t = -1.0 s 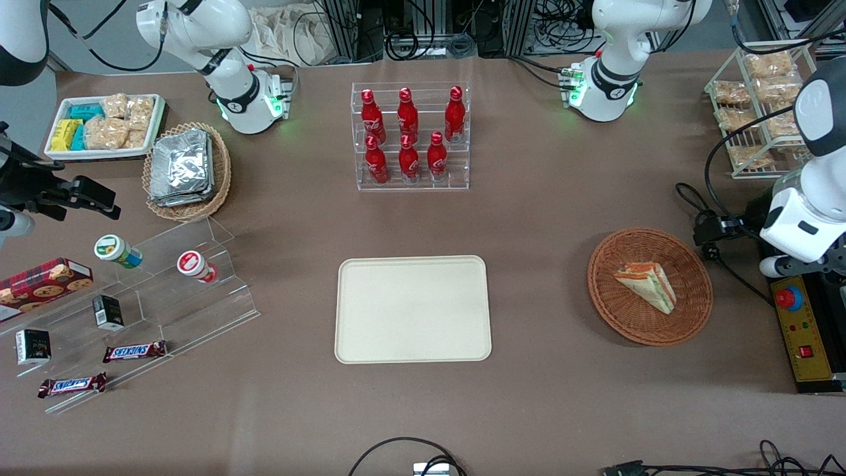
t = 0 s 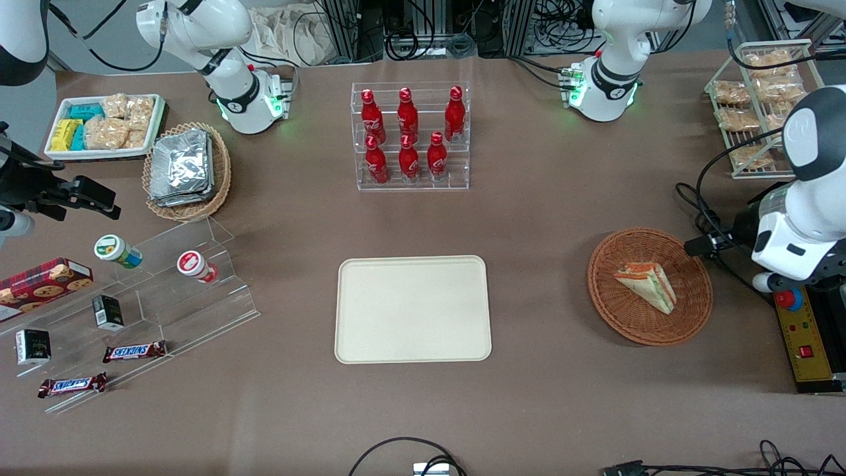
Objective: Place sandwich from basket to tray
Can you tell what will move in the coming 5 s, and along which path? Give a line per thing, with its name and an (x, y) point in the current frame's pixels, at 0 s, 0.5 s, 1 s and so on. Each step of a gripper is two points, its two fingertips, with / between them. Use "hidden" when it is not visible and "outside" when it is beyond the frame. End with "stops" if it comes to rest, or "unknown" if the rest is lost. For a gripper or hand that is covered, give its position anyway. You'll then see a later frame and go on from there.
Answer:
triangular sandwich: (648, 286) (648, 286) (648, 286) (648, 286) (648, 286) (648, 286) (648, 286) (647, 284) (642, 282) (623, 289) (563, 287)
gripper: (689, 249)/(733, 235) (684, 271)/(711, 247) (639, 291)/(660, 262) (642, 291)/(665, 263) (644, 289)/(667, 261) (641, 293)/(662, 264) (648, 293)/(665, 269) (646, 288)/(657, 276) (648, 278)/(653, 274) (637, 293)/(643, 290) (548, 280)/(555, 280)

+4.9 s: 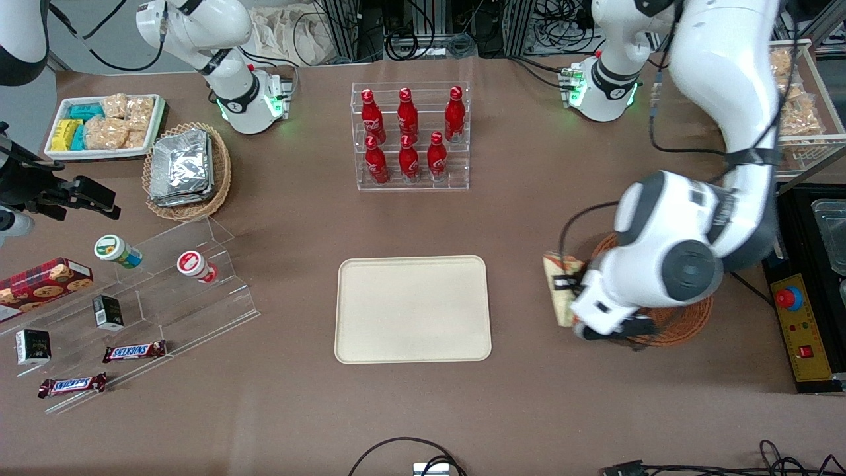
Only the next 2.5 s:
triangular sandwich: (563, 287) hidden hidden hidden (468, 309) (468, 309)
gripper: (566, 283)/(572, 282) (488, 292)/(494, 292) (470, 301)/(476, 302) (462, 300)/(487, 301) (478, 286)/(518, 288) (560, 245)/(604, 244)

